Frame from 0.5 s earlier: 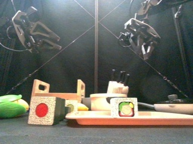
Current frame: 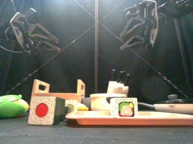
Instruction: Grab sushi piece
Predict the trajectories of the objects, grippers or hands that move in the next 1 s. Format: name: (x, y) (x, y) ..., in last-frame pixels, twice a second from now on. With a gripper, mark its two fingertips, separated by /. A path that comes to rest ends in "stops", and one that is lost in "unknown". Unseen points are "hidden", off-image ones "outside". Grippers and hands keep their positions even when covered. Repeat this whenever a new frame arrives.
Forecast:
robot's left gripper: (61, 49)/(58, 38) (58, 52)/(55, 43) (58, 52)/(55, 43)
robot's right gripper: (121, 32)/(122, 47) (122, 51)/(120, 62) (123, 76)/(120, 84)

